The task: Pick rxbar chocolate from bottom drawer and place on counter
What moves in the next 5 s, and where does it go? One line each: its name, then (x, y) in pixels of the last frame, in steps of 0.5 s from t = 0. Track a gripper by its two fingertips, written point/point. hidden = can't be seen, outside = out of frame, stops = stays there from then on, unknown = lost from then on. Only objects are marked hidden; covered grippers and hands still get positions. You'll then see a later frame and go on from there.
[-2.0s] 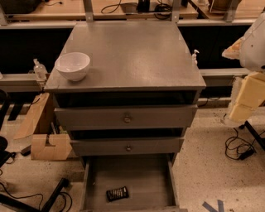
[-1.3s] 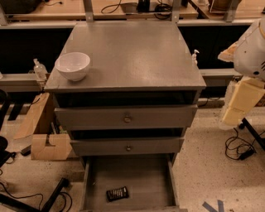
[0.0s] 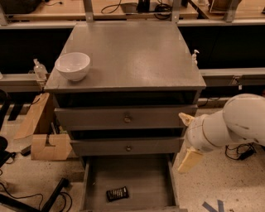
robot gripper: (179, 114)/(179, 172) (177, 113)/(175, 170) (176, 113)/(171, 169) (171, 129)/(165, 181) (167, 138)/(162, 185) (164, 143)/(160, 188) (161, 144)/(158, 189) (149, 150)/(149, 191) (143, 159)/(144, 198) (139, 161)/(141, 199) (128, 167)/(131, 202)

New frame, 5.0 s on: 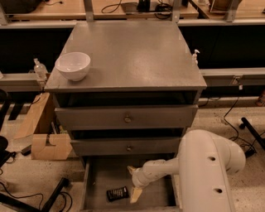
black rxbar chocolate bar: (118, 194) (118, 194) (118, 194) (118, 194) (118, 193) (119, 192) (120, 193) (122, 185) (123, 178) (125, 172) (128, 171)
robot gripper: (128, 167)/(131, 202) (120, 171)/(125, 204) (116, 176)/(120, 206) (112, 180)/(117, 205) (111, 183)/(114, 201) (110, 186)/(112, 197) (111, 188)/(113, 196) (113, 182)/(114, 189) (114, 175)/(115, 182) (117, 167)/(118, 172) (120, 164)/(120, 167)

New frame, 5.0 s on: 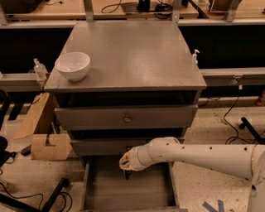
black rxbar chocolate bar: (128, 171) (131, 159) (135, 147) (138, 124) (140, 109) (140, 98) (137, 82) (131, 63) (128, 61) (118, 60) (121, 56)
robot gripper: (120, 164)/(120, 167) (123, 150)/(124, 154) (127, 137)/(127, 140) (130, 111)/(131, 115) (132, 95)/(133, 99) (132, 83)/(133, 87) (130, 69)/(131, 73) (124, 48)/(126, 52) (118, 49)/(121, 53) (108, 49)/(111, 53) (112, 44)/(114, 48)

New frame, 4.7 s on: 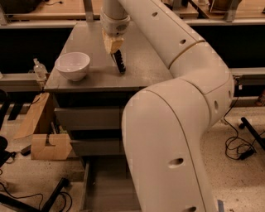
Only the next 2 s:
black rxbar chocolate bar: (118, 60) (122, 53) (126, 43) (130, 30) (135, 18)
robot gripper: (108, 49)/(111, 53) (114, 41)/(116, 46) (119, 30)/(121, 34) (124, 18)/(126, 21) (129, 5)/(131, 8)

